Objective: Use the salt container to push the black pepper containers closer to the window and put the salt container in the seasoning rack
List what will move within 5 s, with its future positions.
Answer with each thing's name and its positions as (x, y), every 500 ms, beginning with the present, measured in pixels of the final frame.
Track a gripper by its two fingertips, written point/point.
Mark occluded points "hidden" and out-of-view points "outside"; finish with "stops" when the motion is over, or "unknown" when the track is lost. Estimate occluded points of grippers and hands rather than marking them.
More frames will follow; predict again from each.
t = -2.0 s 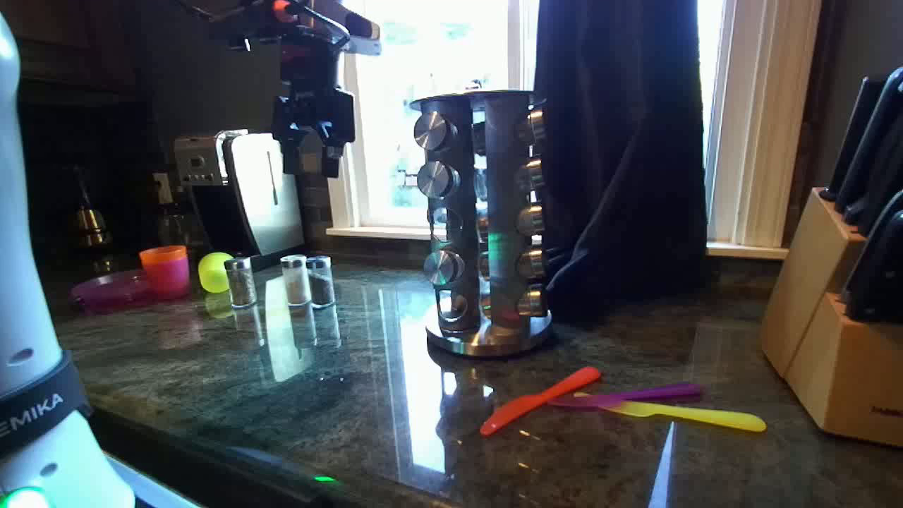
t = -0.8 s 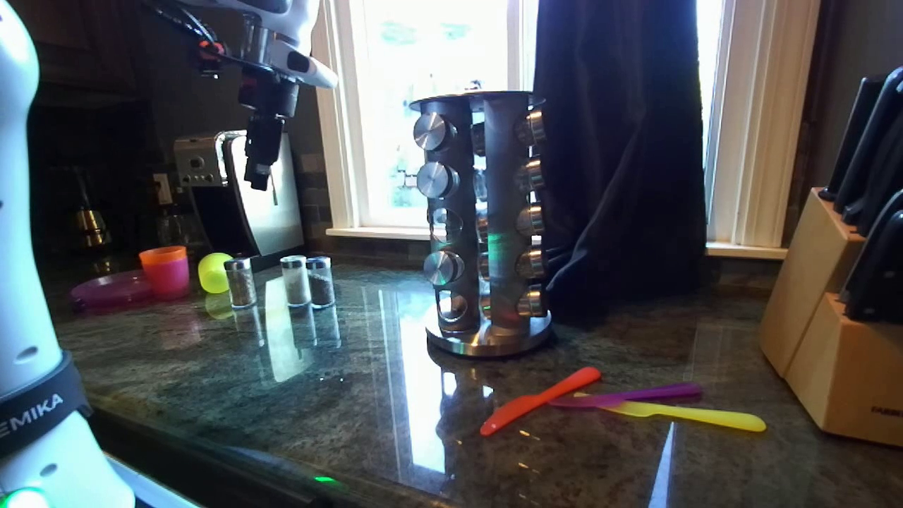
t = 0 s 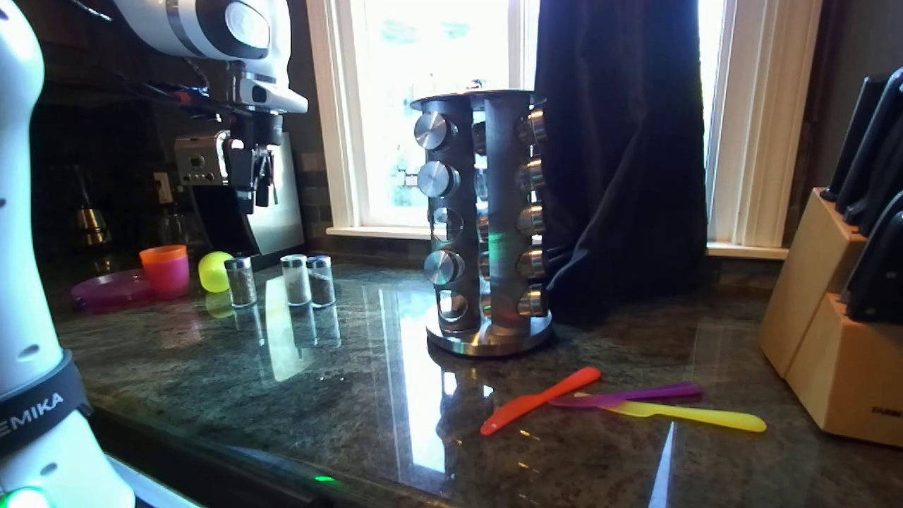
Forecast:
gripper: (247, 212)/(261, 206) (244, 230)/(268, 225) (259, 249)/(289, 240) (271, 259)/(302, 248) (276, 261)/(303, 252) (281, 268)/(306, 259) (287, 266)/(303, 260) (258, 257)/(275, 254) (242, 271)/(262, 271) (263, 273)/(287, 273) (283, 273)/(309, 271)

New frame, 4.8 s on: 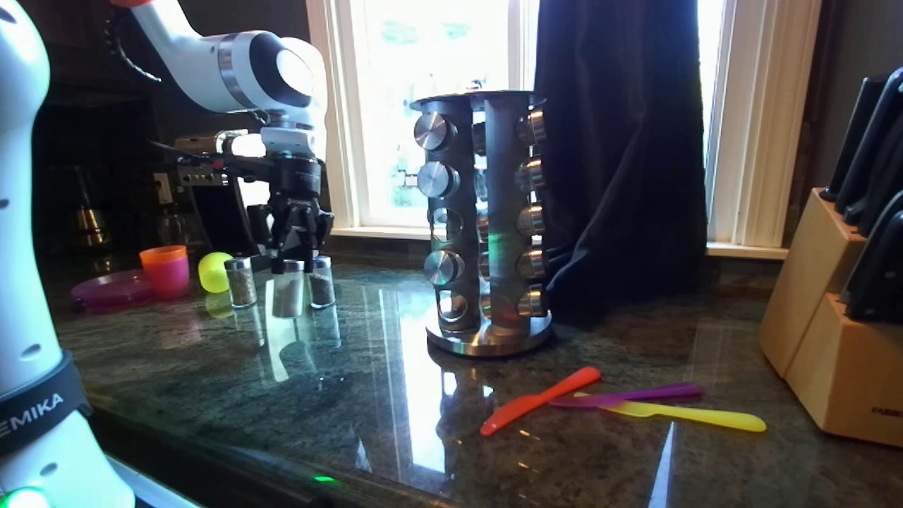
glass salt container: (288, 291) (298, 295) (309, 291) (316, 287) (320, 282) (324, 275) (326, 267) (327, 262) (315, 265) (284, 273) (253, 280)
glass black pepper container: (320, 281) (320, 281) (320, 281) (320, 280) (320, 276) (320, 270) (317, 264) (311, 261) stops
gripper: (278, 271)/(303, 271) (286, 278)/(313, 276) (294, 276)/(322, 273) (300, 275)/(326, 271) (304, 272)/(330, 267) (309, 266)/(333, 261) (313, 258)/(335, 253) (313, 252)/(333, 246) (314, 257)/(335, 252) (269, 266)/(293, 262) (234, 271)/(259, 267)

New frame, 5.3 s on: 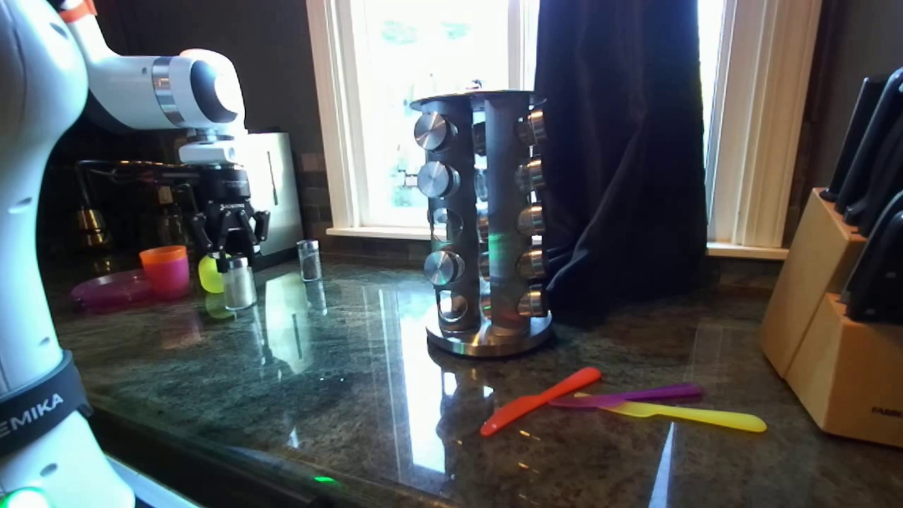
glass salt container: (237, 284) (241, 281) (244, 279) (249, 275) (259, 268) (268, 262) (293, 242) (320, 220) (331, 224) (334, 246) (335, 256)
glass black pepper container: (240, 282) (244, 279) (249, 275) (254, 271) (258, 263) stops
gripper: (225, 268)/(250, 264) (219, 266)/(241, 260) (223, 270)/(244, 263) (244, 264)/(261, 256) (252, 256)/(267, 249) (258, 258)/(275, 252) (283, 226)/(302, 224) (309, 199)/(327, 199) (317, 203)/(332, 203) (318, 232)/(336, 230) (317, 238)/(335, 236)

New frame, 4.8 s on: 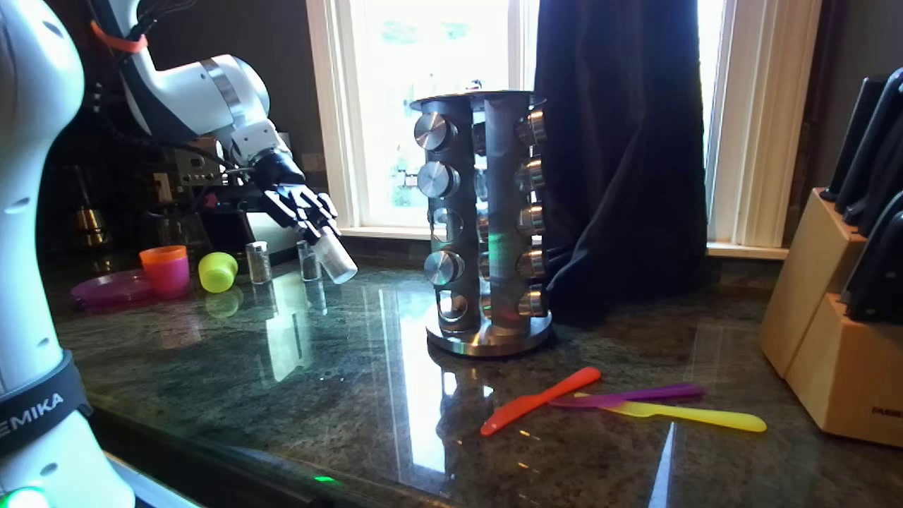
glass salt container: (333, 258) (338, 252) (348, 223) (364, 222) (378, 234) (389, 233) (391, 233) (392, 234) (404, 242) (415, 244) (422, 239)
gripper: (317, 238)/(335, 237) (318, 236)/(337, 235) (326, 205)/(348, 204) (341, 208)/(360, 205) (353, 223)/(370, 219) (366, 223)/(381, 219) (365, 223)/(381, 218) (366, 224)/(382, 219) (379, 232)/(395, 228) (393, 235)/(408, 230) (399, 232)/(414, 227)

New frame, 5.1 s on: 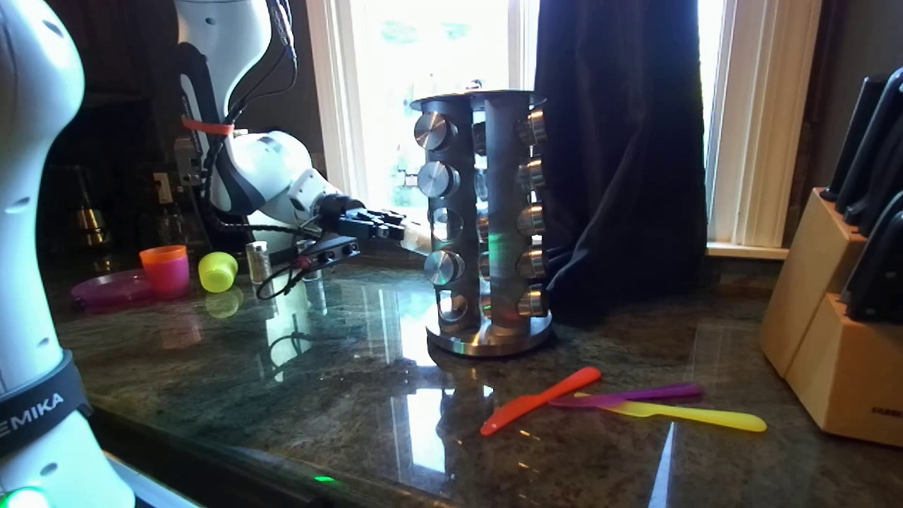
glass salt container: (423, 238) (428, 240) (430, 240) (432, 241) (433, 242) (436, 243) (442, 243) (448, 243) (452, 245) (457, 247) (460, 248)
gripper: (401, 232)/(415, 227) (405, 234)/(419, 229) (408, 234)/(422, 229) (411, 233)/(424, 228) (412, 234)/(425, 229) (412, 237)/(426, 233) (414, 238)/(428, 234) (426, 241)/(440, 236) (435, 243)/(449, 238) (437, 243)/(452, 238) (432, 259)/(458, 251)

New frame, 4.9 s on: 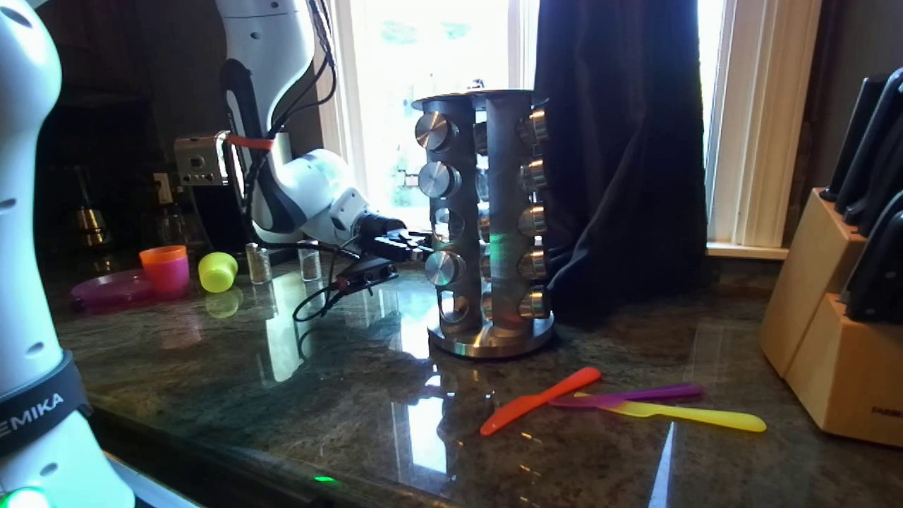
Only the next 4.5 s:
gripper: (436, 255)/(458, 248) (426, 260)/(452, 250) (415, 250)/(438, 240) (423, 242)/(434, 237) (430, 244)/(430, 244) (429, 244)/(430, 244) (420, 238)/(420, 238) (403, 242)/(413, 233) (403, 232)/(424, 209) (393, 228)/(409, 202)

